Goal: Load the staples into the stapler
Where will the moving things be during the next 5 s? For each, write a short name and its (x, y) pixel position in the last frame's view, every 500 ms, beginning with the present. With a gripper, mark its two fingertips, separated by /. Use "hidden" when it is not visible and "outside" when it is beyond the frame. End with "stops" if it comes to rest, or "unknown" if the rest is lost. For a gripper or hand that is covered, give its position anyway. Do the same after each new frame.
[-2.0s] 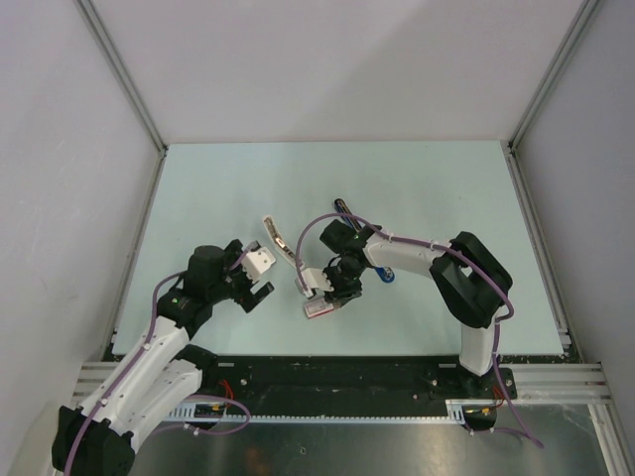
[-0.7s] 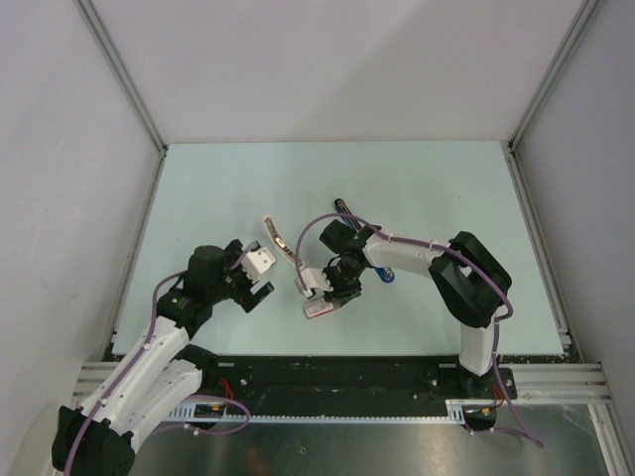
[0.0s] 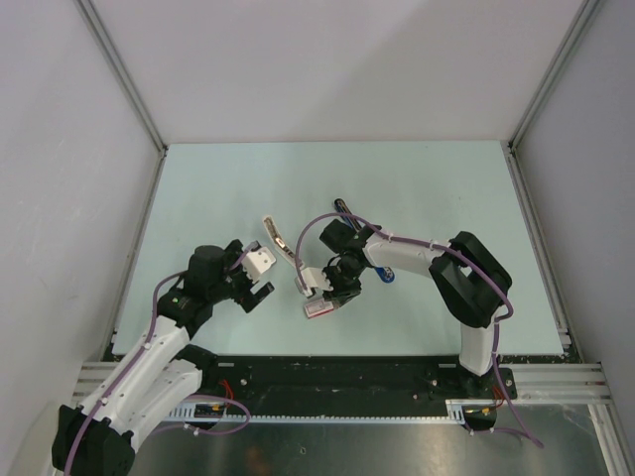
robot's right gripper: (340, 302)/(336, 295) (339, 301)/(336, 295) (339, 301)/(336, 294) (339, 298)/(336, 291) (337, 287)/(334, 279) (330, 270)/(329, 263) (328, 270)/(328, 256) (335, 262)/(338, 246) (332, 251)/(337, 236) (332, 250)/(337, 235) (338, 257)/(341, 241)

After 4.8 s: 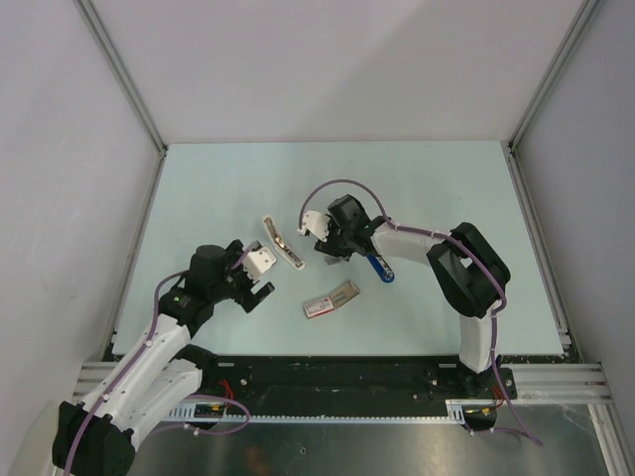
robot's right gripper: (335, 252)/(339, 237) (336, 262)/(338, 248) (332, 267)/(333, 252) (334, 263)/(335, 247) (329, 263)/(327, 248) (325, 262)/(324, 252) (329, 265)/(328, 256) (327, 263)/(327, 257) (326, 261)/(326, 258) (326, 260)/(326, 258) (318, 248)/(319, 245)

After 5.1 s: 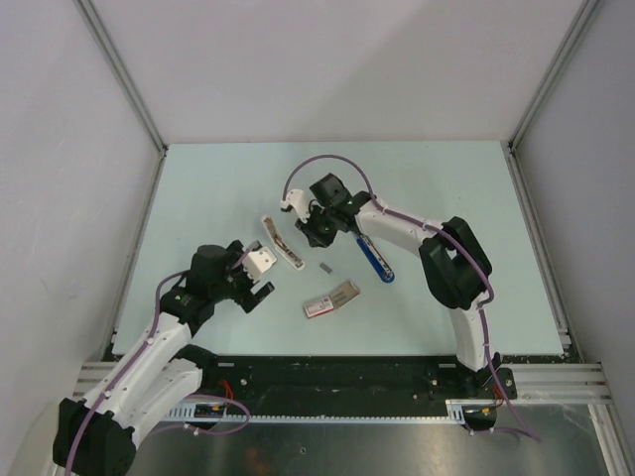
robot's right gripper: (311, 245)/(312, 242) (293, 244)/(294, 242) (291, 247)/(293, 245) (292, 251)/(294, 250) stops

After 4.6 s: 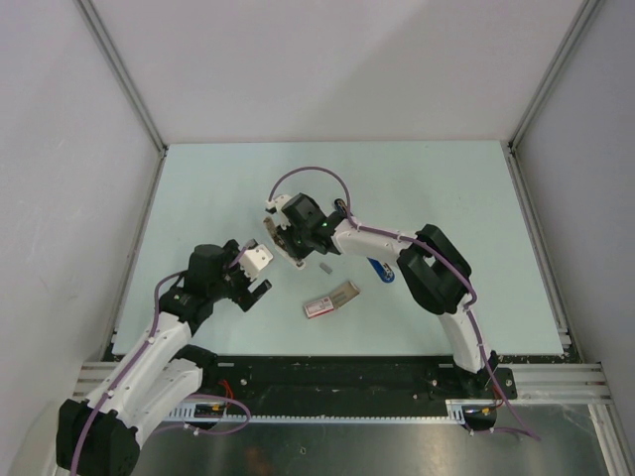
robot's right gripper: (291, 254)/(293, 252) (290, 254)/(292, 252) (289, 255)/(293, 251) (289, 255)/(294, 251) (288, 254)/(298, 244) (313, 229)/(323, 216) (323, 249)/(331, 236) (316, 262)/(322, 248) (326, 257)/(333, 242) (335, 244)/(352, 221) (345, 204)/(371, 185)

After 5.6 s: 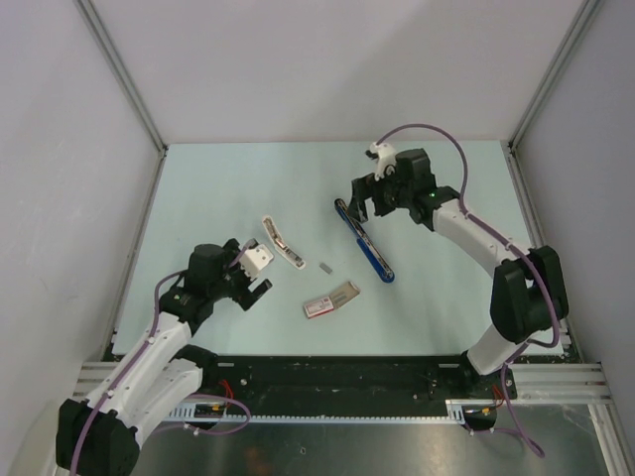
small silver staple strip: (325, 268) (325, 268) (325, 268) (325, 268) (325, 268) (325, 268) (325, 268) (326, 268) (327, 267) hidden (383, 236)
robot's right gripper: (347, 212)/(371, 200) (304, 272)/(319, 250) (315, 266)/(326, 252) (318, 263)/(330, 250) (321, 269)/(331, 259) (322, 270)/(331, 262) (321, 272)/(327, 265) (323, 268)/(326, 265) (324, 265)/(327, 263) (355, 220)/(358, 219) (375, 231)/(378, 229)

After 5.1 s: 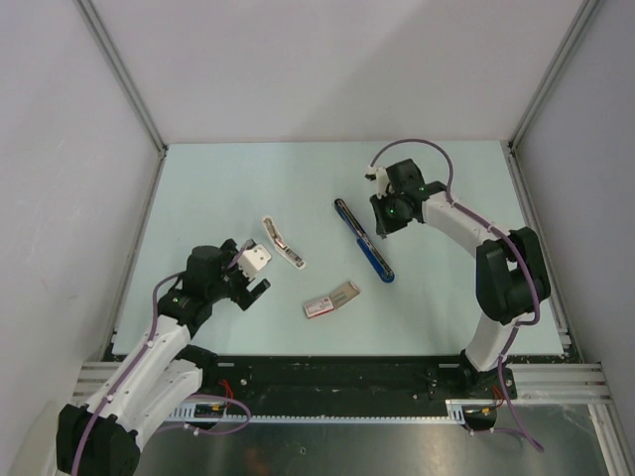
small silver staple strip: (383, 236) (381, 249) (379, 250) stops
robot's right gripper: (378, 232)/(381, 231) (377, 246)/(379, 245) stops

